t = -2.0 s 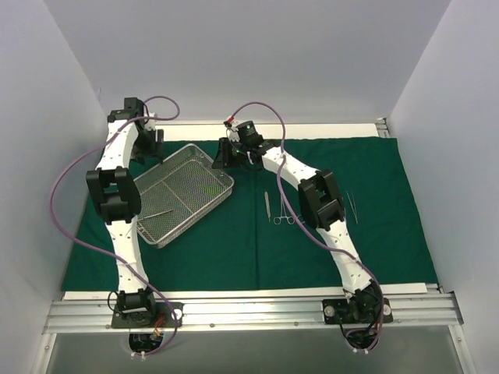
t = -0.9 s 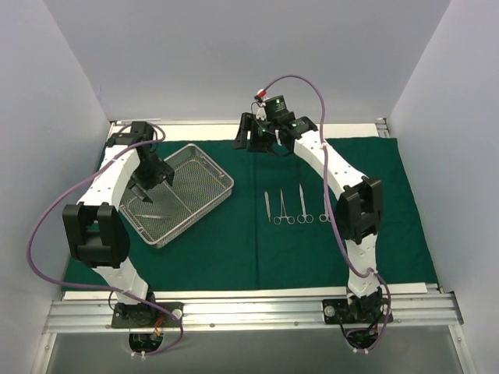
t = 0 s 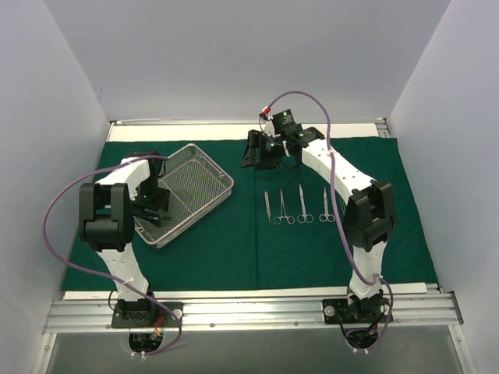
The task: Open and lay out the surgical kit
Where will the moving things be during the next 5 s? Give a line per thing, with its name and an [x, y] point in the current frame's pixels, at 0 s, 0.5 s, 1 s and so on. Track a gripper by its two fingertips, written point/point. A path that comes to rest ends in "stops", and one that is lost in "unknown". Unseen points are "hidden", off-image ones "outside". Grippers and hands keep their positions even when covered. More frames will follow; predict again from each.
slim metal scalpel handle: [154, 217] [153, 212] [151, 207] [156, 201] [163, 194] [164, 192] [164, 192] [166, 195] [169, 198] stops
left gripper: [165, 216]/[160, 226] [166, 213]/[162, 220] [167, 211]/[165, 214] [168, 201]/[161, 207] [169, 190]/[157, 200] [168, 189]/[159, 198] [167, 195]/[163, 199] [167, 195]/[164, 198] [167, 194]/[164, 196] [173, 195]/[167, 199] [178, 198]/[169, 205]
right gripper: [239, 167]/[255, 169] [240, 166]/[256, 169] [242, 166]/[256, 168] [241, 165]/[256, 167] [240, 164]/[254, 166] [244, 162]/[258, 165] [250, 159]/[263, 163] [245, 160]/[257, 163] [235, 162]/[248, 164] [235, 161]/[248, 164] [242, 159]/[254, 163]

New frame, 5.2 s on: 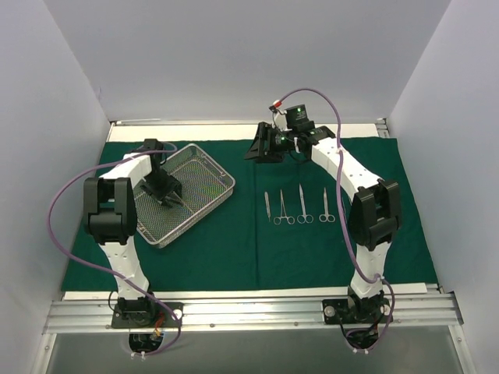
slim metal scalpel handle: [171, 199] [170, 197] [175, 195] [186, 192] [207, 202] [244, 233] [249, 238] stops
left gripper: [180, 199]/[170, 207] [177, 202]/[171, 206] [180, 201]/[177, 203] [189, 195]/[187, 197] [198, 192]/[195, 195] [206, 196]/[202, 200] [212, 197]/[207, 200] [213, 200]/[208, 204] stops
right gripper: [244, 158]/[257, 162] [244, 158]/[255, 162] [237, 158]/[248, 162] [222, 158]/[231, 162] [221, 166]/[231, 169] [244, 185]/[256, 189] [247, 224]/[256, 221] [246, 233]/[256, 230] [246, 238]/[255, 236] [246, 238]/[252, 236] [246, 238]/[250, 236]

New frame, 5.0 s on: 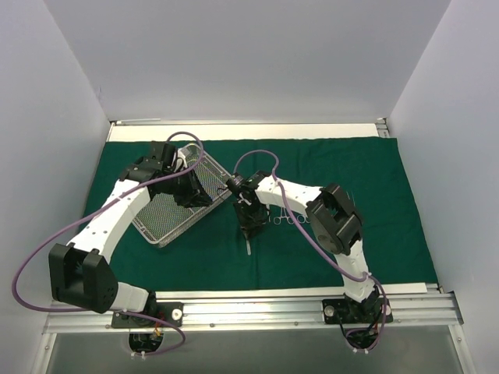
slim metal scalpel handle: [247, 238] [248, 238] [248, 238] [240, 235] [241, 200] [230, 193] [232, 179] [225, 184] [220, 197] [215, 211] [212, 218]
left gripper: [213, 202]/[208, 206] [211, 199]/[206, 203] [207, 201]/[202, 206] [207, 203]/[202, 208] [214, 203]/[209, 209] [232, 200]/[228, 204] [239, 204]/[239, 208] [234, 211]/[235, 215] [228, 224]/[228, 229] [222, 238]/[221, 242] [219, 244]/[217, 248]
right gripper: [246, 238]/[250, 236] [246, 238]/[250, 237] [246, 238]/[250, 238] [237, 233]/[242, 232] [239, 199]/[242, 200] [229, 189]/[231, 192] [231, 181]/[233, 184] [230, 174]/[235, 178] [222, 188]/[229, 200] [214, 202]/[223, 222] [209, 209]/[218, 231]

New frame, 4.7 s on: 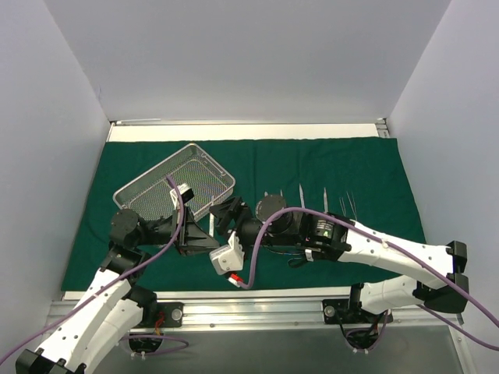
slim metal scalpel handle: [212, 217] [212, 219] [214, 220] [253, 199] [256, 183] [255, 196] [259, 201] stops
left gripper: [219, 244]/[218, 249] [219, 243]/[217, 248] [220, 241]/[217, 248] [207, 203]/[211, 215] [208, 191]/[208, 204] [209, 190]/[208, 203] [209, 189]/[209, 202] [210, 187]/[209, 199] stops
right gripper: [210, 209]/[220, 231] [210, 210]/[218, 229] [212, 214]/[218, 224] [250, 199]/[254, 202] [253, 191]/[256, 194] [253, 203]/[257, 205] [257, 208]/[260, 209] stops

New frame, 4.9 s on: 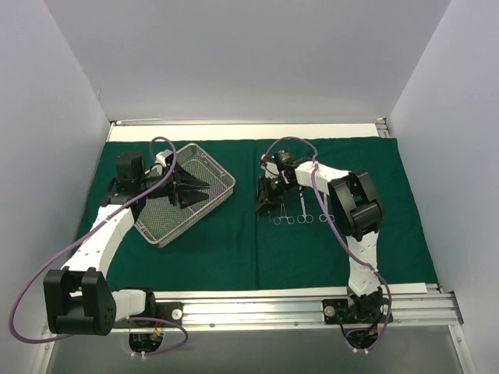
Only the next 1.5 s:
right gripper: [255, 211]/[260, 213] [256, 205]/[264, 206] [260, 194]/[275, 195] [271, 205]/[293, 206]

